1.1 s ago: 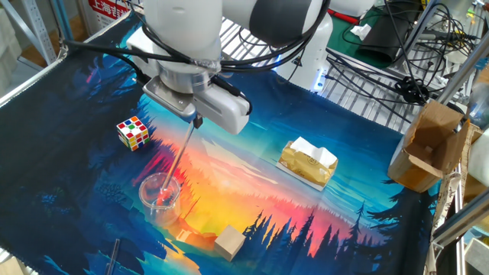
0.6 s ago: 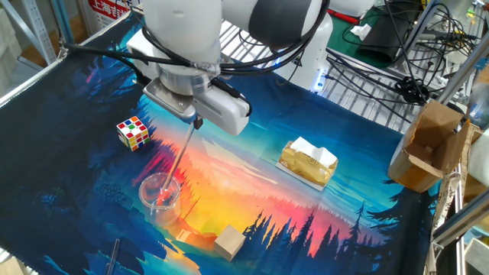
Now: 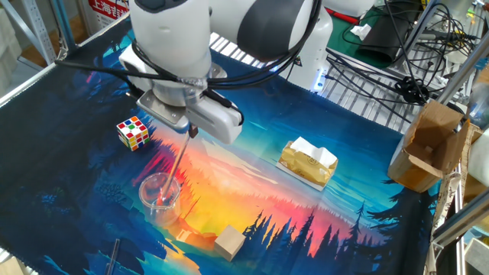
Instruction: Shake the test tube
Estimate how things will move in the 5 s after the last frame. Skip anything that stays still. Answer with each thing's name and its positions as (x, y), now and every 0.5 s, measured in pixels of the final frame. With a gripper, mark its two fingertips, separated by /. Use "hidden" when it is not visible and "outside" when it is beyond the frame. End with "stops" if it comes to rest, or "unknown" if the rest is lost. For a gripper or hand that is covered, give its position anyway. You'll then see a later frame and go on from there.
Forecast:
clear glass test tube: (175, 166) (174, 169) (172, 173) (171, 177) (170, 182) (170, 186) (170, 189) stops
robot gripper: (187, 136)/(192, 138) (185, 140)/(190, 142) (183, 145)/(187, 148) (181, 150)/(186, 152) (180, 155)/(185, 157) (180, 160)/(185, 162) (181, 163)/(185, 165) (181, 166)/(186, 168) (181, 166)/(186, 169) (182, 166)/(186, 169) (178, 164)/(189, 171)

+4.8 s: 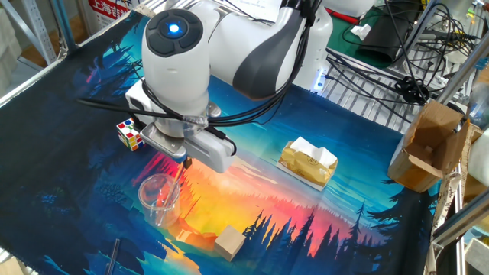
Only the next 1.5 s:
robot gripper: (182, 166)/(186, 169) (173, 163)/(194, 174) (168, 160)/(199, 177) (167, 159)/(201, 178)

